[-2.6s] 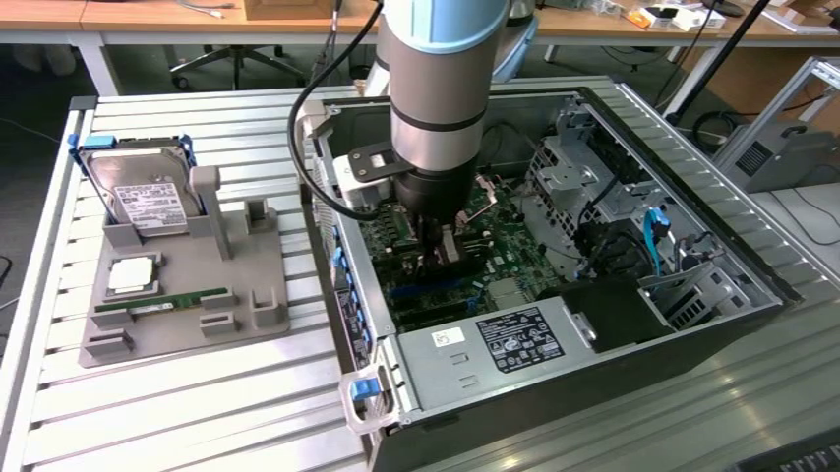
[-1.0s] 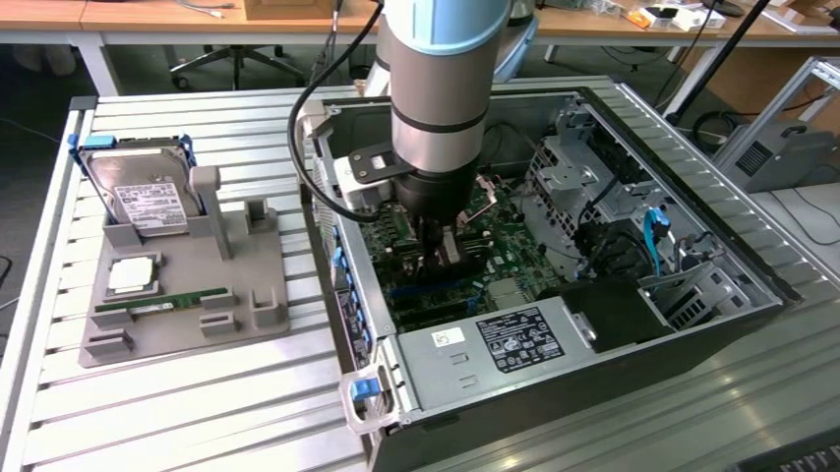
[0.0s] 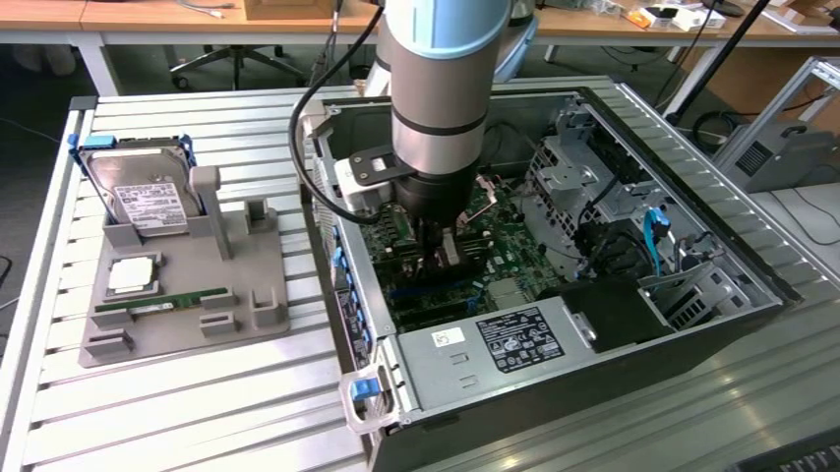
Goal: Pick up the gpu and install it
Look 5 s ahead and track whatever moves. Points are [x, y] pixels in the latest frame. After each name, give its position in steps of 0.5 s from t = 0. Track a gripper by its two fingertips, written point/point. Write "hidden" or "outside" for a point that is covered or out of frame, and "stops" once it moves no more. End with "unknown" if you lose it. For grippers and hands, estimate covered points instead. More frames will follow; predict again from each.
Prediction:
gripper: [426, 259]/[430, 271] [426, 259]/[431, 271] [427, 260]/[432, 271] [427, 261]/[432, 272] [427, 261]/[432, 272] [425, 256]/[433, 276] [425, 255]/[434, 276] [426, 253]/[434, 274] [427, 248]/[436, 268] [428, 240]/[437, 261] [429, 236]/[436, 251]

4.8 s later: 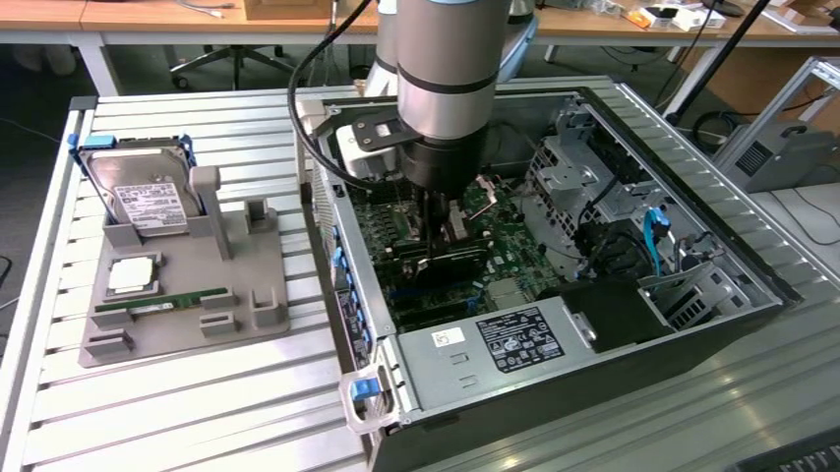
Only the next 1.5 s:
gripper: [428, 235]/[437, 255] [431, 239]/[433, 245] [443, 239]/[443, 240] [460, 235]/[460, 236]

